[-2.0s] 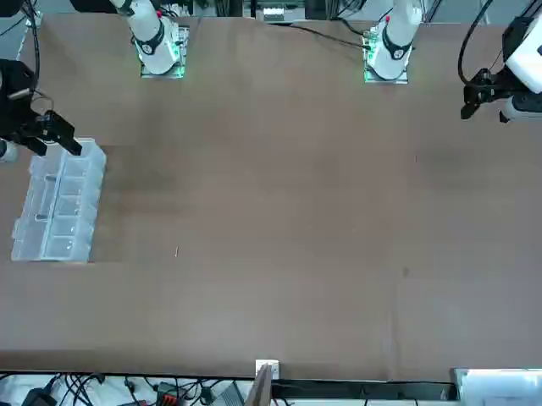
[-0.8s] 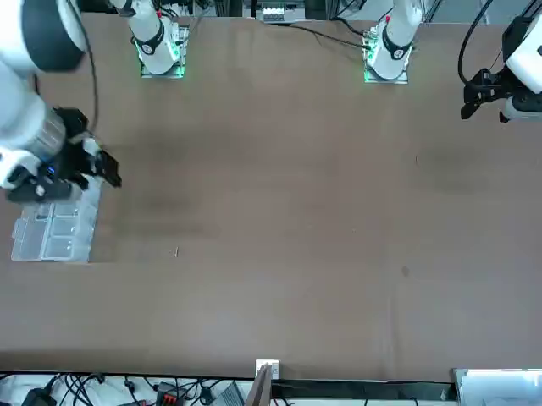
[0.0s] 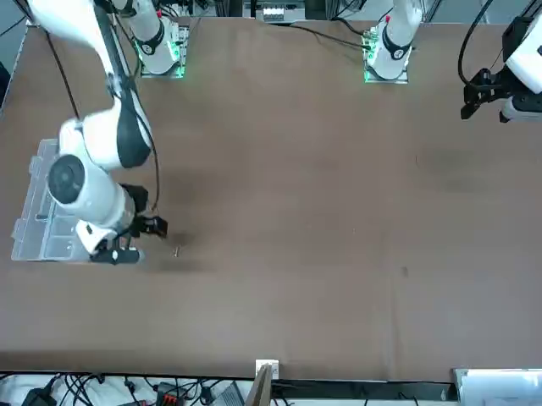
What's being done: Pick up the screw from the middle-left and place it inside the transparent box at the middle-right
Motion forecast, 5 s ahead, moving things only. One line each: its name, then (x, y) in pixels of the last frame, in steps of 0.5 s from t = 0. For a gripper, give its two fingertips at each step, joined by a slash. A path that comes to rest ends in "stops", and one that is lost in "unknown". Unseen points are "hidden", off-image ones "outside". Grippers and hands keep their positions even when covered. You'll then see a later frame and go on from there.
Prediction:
left gripper: (139, 237)/(164, 237) (156, 255)/(174, 257) (164, 263)/(179, 266) (171, 261)/(184, 262) (172, 258)/(185, 259) (173, 256)/(185, 257) (172, 254)/(185, 254) (172, 253)/(184, 253) stops

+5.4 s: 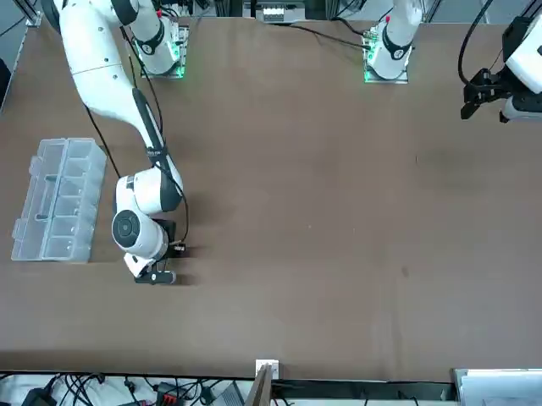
left gripper: (175, 252)/(180, 252) (175, 252)/(180, 252) (145, 252)/(149, 252) (97, 235)/(101, 235) (61, 217)/(65, 217) (60, 211)/(64, 211) (62, 211)/(67, 211) (54, 211)/(65, 211) (16, 204)/(39, 205) (2, 181)/(35, 180) (8, 150)/(47, 148)

